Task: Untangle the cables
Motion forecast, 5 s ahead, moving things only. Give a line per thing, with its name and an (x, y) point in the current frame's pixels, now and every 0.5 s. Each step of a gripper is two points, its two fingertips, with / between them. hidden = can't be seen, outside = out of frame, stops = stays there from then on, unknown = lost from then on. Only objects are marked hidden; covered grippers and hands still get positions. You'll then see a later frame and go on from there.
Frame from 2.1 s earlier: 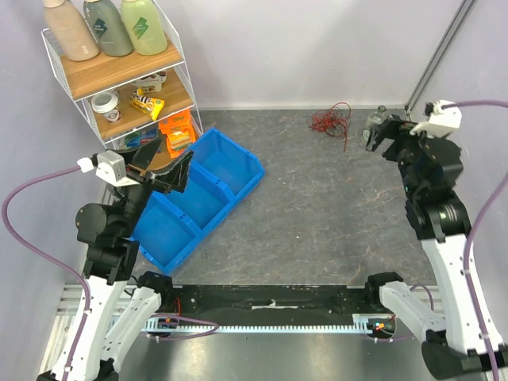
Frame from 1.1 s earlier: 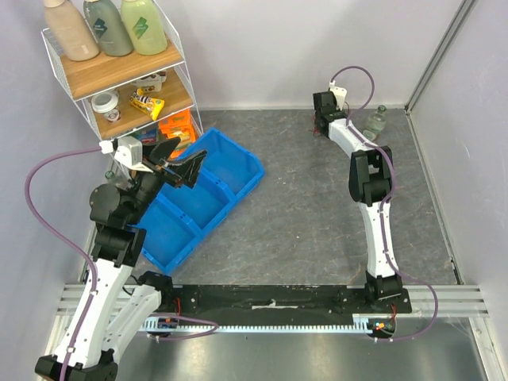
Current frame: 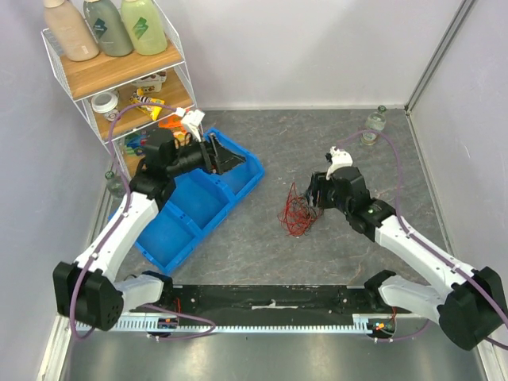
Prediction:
thick red cable: (295, 213) (295, 214) (295, 214) (295, 214) (295, 214) (296, 207) (294, 187) (274, 161) (222, 150) (191, 157) (196, 167)
thin red cable: (298, 215) (298, 216) (298, 216) (298, 216) (298, 216) (301, 216) (315, 211) (327, 210) (319, 220) hidden hidden
thin black cable: (305, 210) (303, 211) (303, 211) (304, 211) (304, 212) (308, 212) (322, 205) (333, 199) (314, 205) (300, 212) (297, 217)
robot's left gripper: (234, 155)/(245, 159) (273, 195)/(282, 200) (277, 209)/(288, 214) (296, 188)/(308, 187) (305, 189)/(305, 189) (302, 172)/(302, 172) (271, 150)/(271, 150) (209, 128)/(209, 128) (192, 95)/(192, 95) (167, 94)/(167, 94) (160, 102)/(160, 102)
robot's right gripper: (306, 194)/(321, 192) (306, 214)/(310, 214) (305, 222)/(311, 221) (307, 225)/(311, 224) (305, 225)/(320, 223) (310, 217)/(310, 217) (329, 195)/(329, 195) (335, 212)/(350, 219) (336, 208)/(360, 216) (287, 217)/(306, 205) (236, 242)/(248, 220)

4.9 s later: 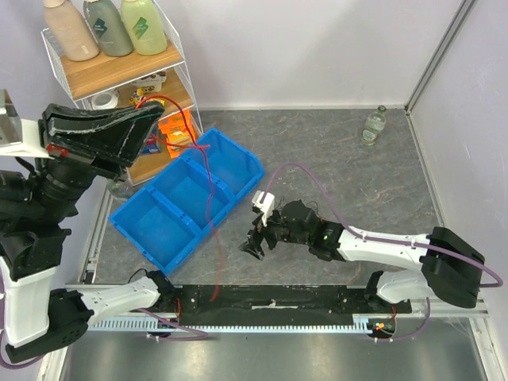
thick red cable: (195, 168) (202, 160) (246, 167) (256, 187) (263, 203) (263, 203) (259, 198) (248, 182) (238, 167) (230, 166) (230, 168)
robot's left gripper: (165, 101)/(165, 101) (164, 104)/(164, 104) (229, 169)/(229, 169) (265, 203)/(265, 203) (266, 201)/(266, 201) (267, 202)/(267, 202) (266, 201)/(266, 201) (245, 175)/(245, 175) (234, 153)/(234, 153) (221, 149)/(221, 149) (220, 150)/(220, 150)
robot's right gripper: (242, 245)/(253, 223) (224, 206)/(225, 206) (253, 178)/(253, 178) (260, 185)/(260, 185) (258, 187)/(258, 187) (256, 187)/(256, 187) (255, 188)/(256, 188) (296, 179)/(318, 178) (309, 184)/(332, 184) (315, 186)/(338, 185) (312, 191)/(336, 190)

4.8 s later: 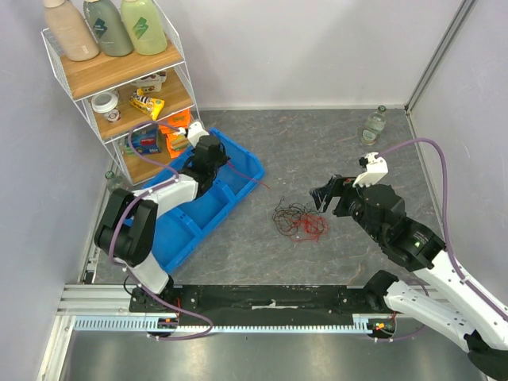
thick red cable: (230, 167) (231, 170) (235, 182) (241, 189) (241, 189) (241, 189) (239, 187) (233, 177) (226, 167) stops
robot's left gripper: (221, 150)/(221, 150) (217, 159)/(221, 156) (208, 157)/(228, 145) (234, 183)/(254, 178) (250, 215)/(266, 219) (263, 214)/(271, 215) (267, 213)/(267, 213) (255, 180)/(255, 180) (240, 150)/(240, 150) (233, 170)/(237, 170) (231, 163)/(244, 163)
robot's right gripper: (313, 190)/(336, 189) (311, 195)/(334, 194) (308, 198)/(331, 197) (306, 200)/(329, 199) (304, 202)/(327, 200) (304, 204)/(327, 202) (304, 204)/(327, 202) (305, 204)/(327, 203) (303, 205)/(325, 203) (299, 206)/(322, 204) (293, 214)/(316, 211)

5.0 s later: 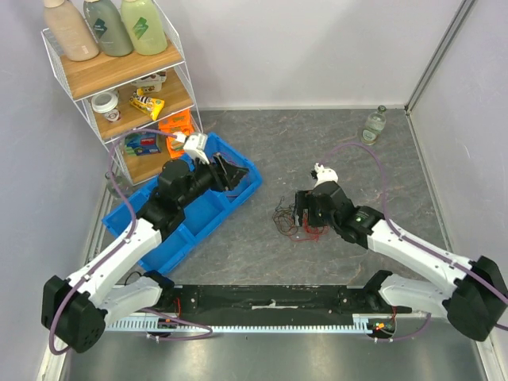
thin red cable: (310, 226) (309, 225) (308, 225) (309, 222) (296, 209) (288, 214) (271, 223) (312, 211) (310, 210) (290, 218) (290, 223)
thin black cable: (294, 218) (295, 217) (295, 217) (293, 215) (277, 197) (282, 200) (276, 206) (315, 199) (317, 192) (303, 201) (301, 199)
robot's left gripper: (236, 168)/(248, 169) (278, 212)/(292, 216) (279, 207)/(290, 208) (287, 195)/(287, 195) (264, 166)/(264, 166) (283, 179)/(283, 179) (279, 184)/(279, 184) (220, 179)/(220, 179) (257, 176)/(272, 190) (267, 218)/(276, 224) (266, 227)/(279, 230)
robot's right gripper: (294, 215)/(316, 212) (313, 226)/(325, 227) (312, 224)/(322, 226) (316, 225)/(321, 226) (334, 222)/(335, 223) (295, 200)/(312, 193) (293, 208)/(293, 208) (352, 212)/(352, 212) (320, 206)/(320, 206) (310, 190)/(310, 190) (309, 181)/(309, 181)

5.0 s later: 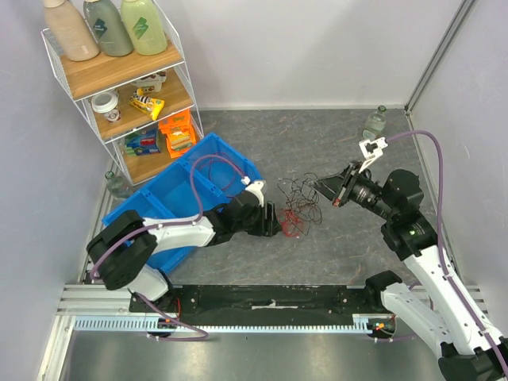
thin red cable: (291, 223) (288, 224) (262, 207) (237, 199) (221, 200) (240, 204) (255, 212) (260, 215) (268, 228) (269, 235) (281, 226)
thin black cable: (301, 199) (300, 201) (325, 191) (361, 194) (452, 197) (332, 207) (330, 219) stops
robot's left gripper: (267, 226)/(281, 228) (279, 224)/(279, 224) (254, 207)/(254, 207) (226, 203)/(226, 203) (220, 204)/(220, 204) (238, 210)/(238, 210) (255, 219)/(255, 219) (257, 219)/(257, 219) (244, 215)/(255, 225) (248, 220)/(261, 229) (259, 228)/(269, 233)
robot's right gripper: (309, 182)/(309, 182) (314, 183)/(314, 183) (405, 176)/(405, 176) (478, 189)/(478, 189) (444, 174)/(444, 174) (347, 181)/(348, 181) (299, 200)/(313, 192) (269, 222)/(274, 214) (275, 213)/(275, 213) (271, 221)/(271, 221) (272, 206)/(272, 206)

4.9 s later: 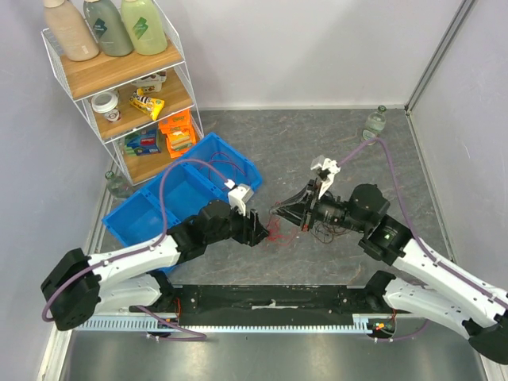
thin red cable: (278, 229) (305, 200) (298, 206) (285, 195) (301, 175) (311, 175) (291, 206) (270, 229) (251, 226) (233, 215) (225, 213)
robot's left gripper: (258, 226)/(269, 232) (251, 239)/(260, 243) (256, 228)/(266, 238) (281, 217)/(290, 230) (265, 242)/(268, 245) (258, 234)/(270, 243) (251, 206)/(263, 222) (269, 200)/(279, 224) (275, 212)/(275, 212) (217, 182)/(217, 182) (184, 153)/(184, 153)
robot's right gripper: (271, 209)/(271, 209) (319, 166)/(319, 166) (310, 160)/(310, 160) (287, 165)/(287, 165) (316, 136)/(316, 136) (303, 146)/(303, 146) (282, 196)/(282, 196) (273, 203)/(273, 203) (271, 202)/(274, 193) (283, 194)/(301, 181) (284, 197)/(302, 185)

